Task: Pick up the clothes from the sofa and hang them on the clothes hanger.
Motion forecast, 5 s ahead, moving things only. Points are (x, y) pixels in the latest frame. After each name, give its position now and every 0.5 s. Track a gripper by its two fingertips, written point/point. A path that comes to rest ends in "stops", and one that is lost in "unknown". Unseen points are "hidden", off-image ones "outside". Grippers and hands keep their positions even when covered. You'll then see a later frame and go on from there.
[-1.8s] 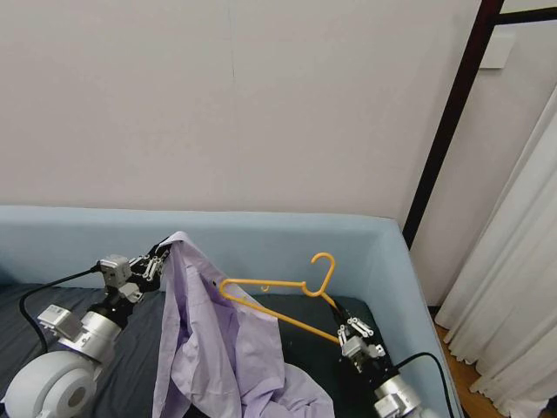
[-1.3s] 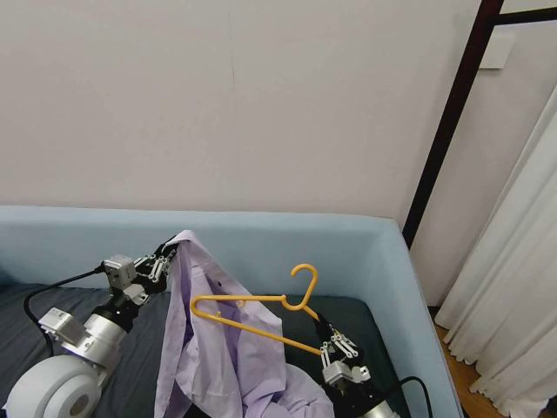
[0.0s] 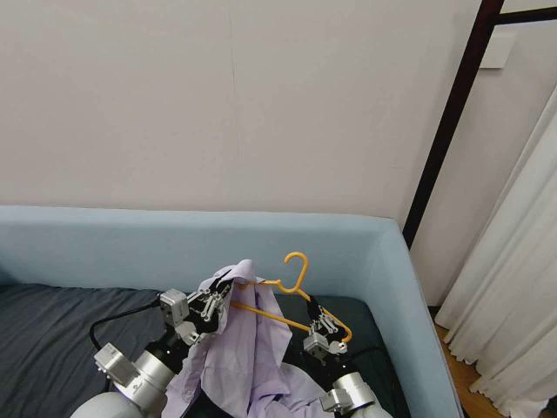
lavender shirt: (245, 357) (249, 354) (250, 350) (244, 342) (245, 340) (248, 336) (245, 344) (242, 352) (238, 361) (230, 364) (228, 364)
orange clothes hanger: (285, 300) (277, 290) (276, 287) (268, 278) (275, 273) (281, 266) (270, 275) (260, 285) (249, 295) (237, 298) (232, 299)
robot's left gripper: (231, 274)/(231, 274) (241, 295)/(242, 295) (250, 296)/(250, 296) (251, 305)/(251, 305) (259, 302)/(259, 302) (230, 295)/(246, 310) (200, 261)/(225, 299) (188, 261)/(201, 300) (186, 283)/(192, 322) (184, 297)/(187, 332) (183, 319)/(183, 331)
robot's right gripper: (311, 300)/(310, 300) (308, 281)/(307, 282) (304, 298)/(303, 299) (298, 282)/(296, 283) (305, 275)/(303, 276) (312, 263)/(311, 263) (310, 267)/(309, 268) (297, 279)/(296, 280) (280, 285)/(279, 286) (265, 287)/(264, 288) (256, 284)/(256, 285)

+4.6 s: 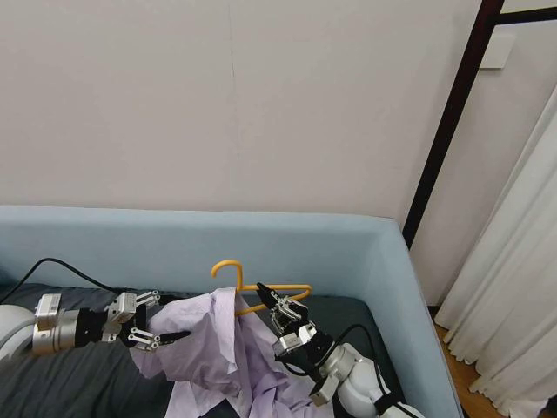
lavender shirt: (229, 365) (228, 364) (228, 364) (227, 365) (219, 361) (215, 356) (214, 355) (214, 355) (213, 355) (222, 348) (233, 339)
orange clothes hanger: (235, 299) (231, 299) (231, 301) (229, 299) (217, 291) (211, 284) stops
robot's left gripper: (184, 302)/(187, 331) (182, 322)/(183, 330) (183, 321)/(183, 323) (183, 325)/(183, 326) (174, 319)/(174, 320) (170, 311)/(170, 312) stops
robot's right gripper: (261, 287)/(261, 288) (255, 284)/(254, 285) (255, 286)/(254, 287) (272, 271)/(262, 279) (277, 282)/(244, 310) (276, 325)/(247, 357) (277, 332)/(248, 343) (267, 334)/(247, 342) (258, 335)/(255, 336) (285, 301)/(285, 301) (303, 250)/(303, 250)

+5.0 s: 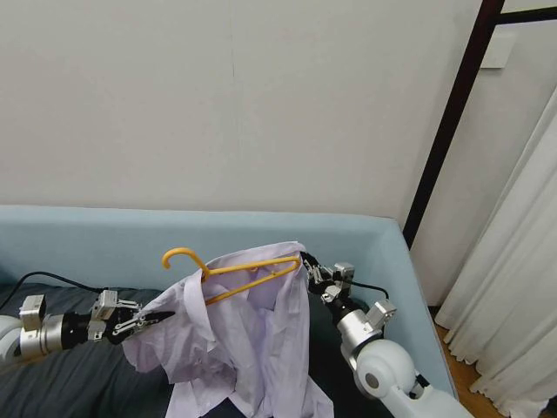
lavender shirt: (233, 339) (239, 330) (243, 324) (253, 325) (256, 332) (254, 327) (249, 324) (249, 328) (246, 330) (248, 331) (244, 333)
orange clothes hanger: (211, 286) (215, 278) (224, 268) (240, 277) (246, 292) (241, 284) (236, 277) (239, 282) (240, 286) (237, 286) (236, 287)
robot's left gripper: (170, 311)/(170, 312) (167, 301)/(168, 302) (177, 297)/(177, 298) (194, 307)/(195, 308) (199, 324)/(199, 325) (195, 310)/(195, 311) (188, 302)/(188, 303) (193, 312)/(193, 313) stops
robot's right gripper: (303, 250)/(303, 250) (315, 227)/(315, 227) (277, 251)/(277, 251) (246, 281)/(246, 281) (250, 269)/(250, 269) (242, 296)/(239, 299) (243, 326)/(234, 371) (264, 271)/(239, 301) (277, 254)/(250, 280) (266, 277)/(237, 303) (287, 261)/(257, 283)

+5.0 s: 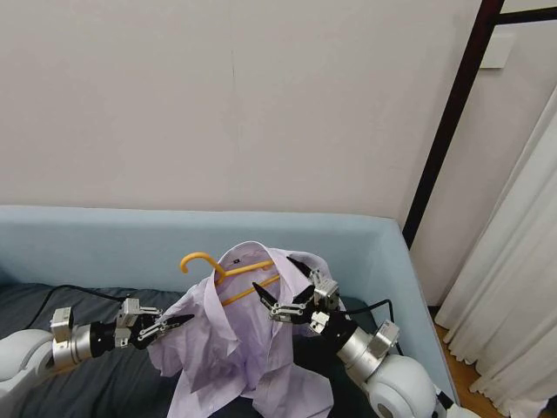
lavender shirt: (244, 333) (246, 335) (247, 336) (252, 341) (256, 346) (259, 349) (261, 347) (262, 333) (267, 309) (278, 297) (280, 291)
orange clothes hanger: (236, 287) (238, 289) (238, 290) (243, 297) (248, 304) (250, 309) (249, 303) (251, 280) (260, 245) (271, 228) (272, 221)
robot's left gripper: (190, 314)/(190, 315) (190, 316)/(190, 317) (190, 316)/(190, 317) (196, 323)/(196, 324) (200, 326)/(200, 327) (202, 327)/(203, 328) (201, 323)/(201, 324) (184, 266)/(189, 284) (178, 234)/(191, 264) (218, 272)/(249, 295) (224, 274)/(259, 293)
robot's right gripper: (287, 261)/(257, 283) (298, 245)/(266, 263) (306, 247)/(289, 276) (300, 252)/(286, 288) (290, 273)/(285, 303) (288, 289)/(288, 297) (287, 297)/(287, 300) (295, 277)/(294, 280) (308, 253)/(307, 255) (323, 239)/(322, 242) (320, 230)/(319, 233)

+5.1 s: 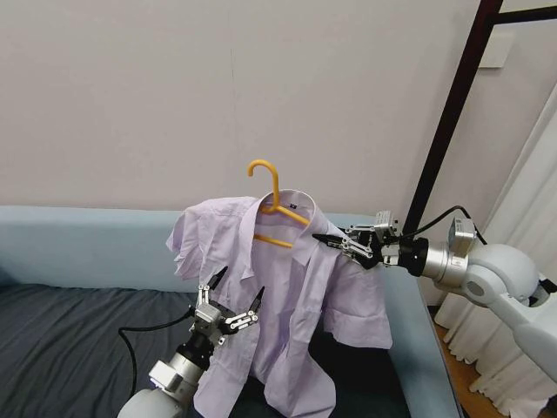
lavender shirt: (279, 291) (278, 299) (278, 307) (280, 309) (272, 307) (272, 301) (282, 301) (282, 302) (281, 304) (278, 302) (277, 301)
orange clothes hanger: (271, 220) (269, 231) (267, 241) (264, 247) (260, 246) (266, 239) (276, 236) stops
robot's left gripper: (227, 270)/(260, 288) (244, 267)/(260, 275) (242, 247)/(242, 247) (230, 227)/(230, 227) (255, 250)/(255, 250) (236, 253)/(250, 261) (178, 234)/(209, 249) (165, 224)/(186, 248) (168, 241)/(176, 258) (179, 254)/(180, 256) (157, 230)/(157, 231)
robot's right gripper: (319, 232)/(318, 234) (317, 241)/(316, 244) (316, 252)/(315, 254) (314, 257)/(313, 260) (307, 257)/(306, 260) (314, 250)/(313, 253) (326, 243)/(325, 246) (323, 249)/(322, 252) (324, 250)/(323, 253) (323, 248)/(323, 251) (328, 246)/(327, 249)

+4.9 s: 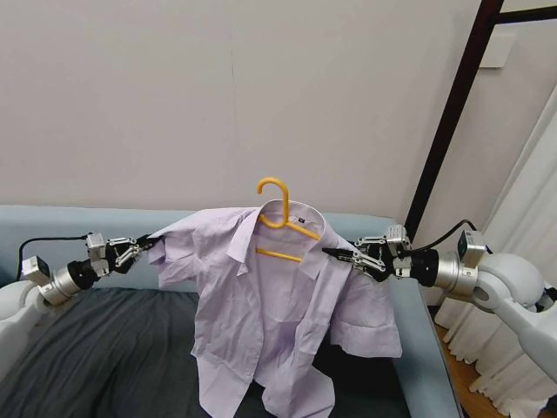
lavender shirt: (278, 300) (269, 304) (271, 299) (284, 278) (315, 254) (367, 235) (440, 213) (477, 188) (472, 173) (466, 166) (458, 159)
orange clothes hanger: (279, 238) (275, 246) (276, 231) (285, 200) (315, 166) (372, 139) (454, 114) (526, 80) (506, 60) (505, 54) (501, 45)
robot's left gripper: (162, 236)/(162, 236) (149, 211)/(149, 212) (161, 235)/(161, 235) (130, 216)/(140, 221) (133, 240)/(156, 251) (144, 252)/(170, 263) (151, 249)/(177, 260) (148, 248)/(174, 259) (145, 250)/(172, 261) (140, 253)/(167, 264) (141, 252)/(167, 263)
robot's right gripper: (328, 246)/(327, 249) (327, 253)/(327, 256) (327, 247)/(327, 250) (340, 215)/(339, 218) (358, 176)/(357, 178) (415, 147)/(412, 148) (506, 122)/(501, 123) outside (525, 74)/(520, 74) (514, 67)/(509, 67) (505, 60)/(501, 60)

